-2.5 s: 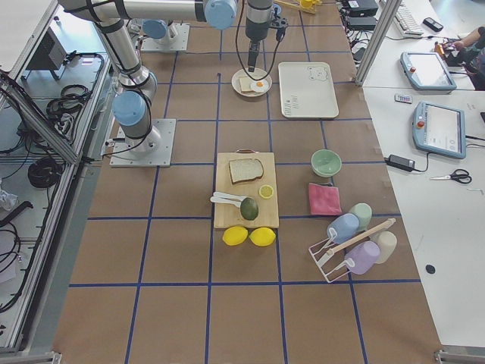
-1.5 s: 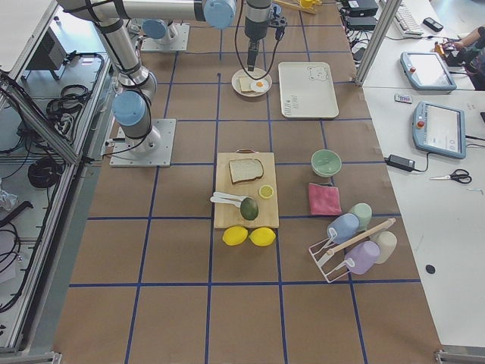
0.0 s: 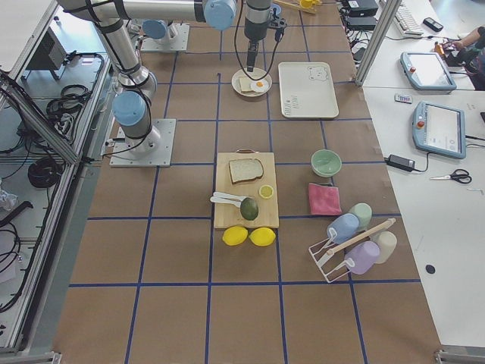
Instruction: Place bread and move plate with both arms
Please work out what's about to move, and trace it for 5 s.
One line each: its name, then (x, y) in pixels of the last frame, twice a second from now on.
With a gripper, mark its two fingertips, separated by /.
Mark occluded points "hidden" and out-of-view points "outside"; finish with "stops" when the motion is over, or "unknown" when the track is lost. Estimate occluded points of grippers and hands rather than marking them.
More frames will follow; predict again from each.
robot's right gripper: (253, 56)/(250, 71) (253, 57)/(250, 72) (254, 60)/(251, 75) (257, 73)/(252, 88) (257, 101)/(251, 116) (259, 134)/(254, 145) (261, 148)/(256, 157) (261, 155)/(257, 164) (259, 157)/(255, 164) (257, 160)/(255, 164) (255, 163)/(255, 164)

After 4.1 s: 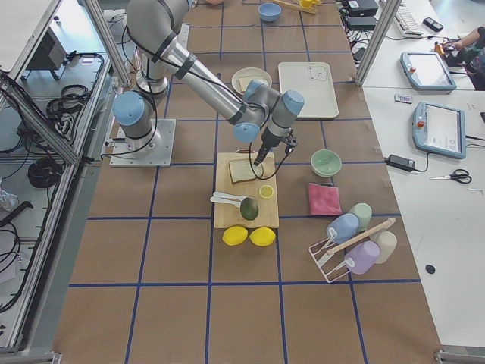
top bread slice: (246, 171) (245, 172) (245, 172) (245, 168) (248, 140) (250, 111) (251, 90) (252, 82) (254, 81) stops
robot's right gripper: (258, 158)/(255, 165) (256, 162)/(255, 164) (255, 162)/(255, 163) (256, 153)/(256, 153) (262, 135)/(262, 136) (263, 100)/(263, 100) (261, 78)/(261, 78) (262, 68)/(262, 68) (263, 65)/(263, 65) (263, 66)/(263, 67) (270, 61)/(262, 67)

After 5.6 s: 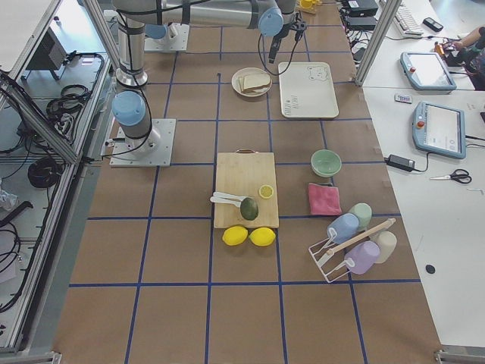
top bread slice: (256, 81) (256, 81) (256, 81) (256, 81) (256, 81) (254, 82) (257, 79) (263, 74) (279, 69) (297, 72) (305, 84)
round cream plate: (252, 83) (252, 83) (252, 83) (252, 83) (251, 83) (250, 83) (252, 81) (259, 75) (275, 70) (293, 73) (302, 84)
bottom bread slice: (250, 84) (250, 84) (250, 84) (250, 84) (250, 84) (249, 85) (251, 82) (257, 77) (274, 72) (291, 75) (299, 87)
robot's left gripper: outside (264, 6)/(265, 14) (257, 42)/(259, 50) (252, 55)/(254, 63) (248, 62)/(249, 69) (246, 69)/(247, 73) (248, 71)/(248, 71) (256, 61)/(256, 62) (270, 57)/(270, 57) (293, 60)/(293, 60) (294, 72)/(294, 72)
robot's right gripper: (276, 49)/(270, 62) (273, 54)/(273, 68) (267, 55)/(267, 70) stops

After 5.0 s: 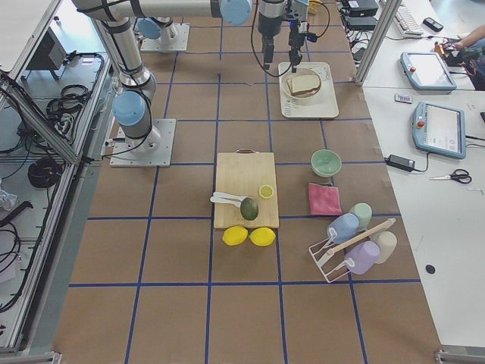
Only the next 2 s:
robot's left gripper: (294, 71)/(294, 71) (293, 73)/(293, 74) (297, 53)/(301, 58) (291, 7)/(292, 15) outside

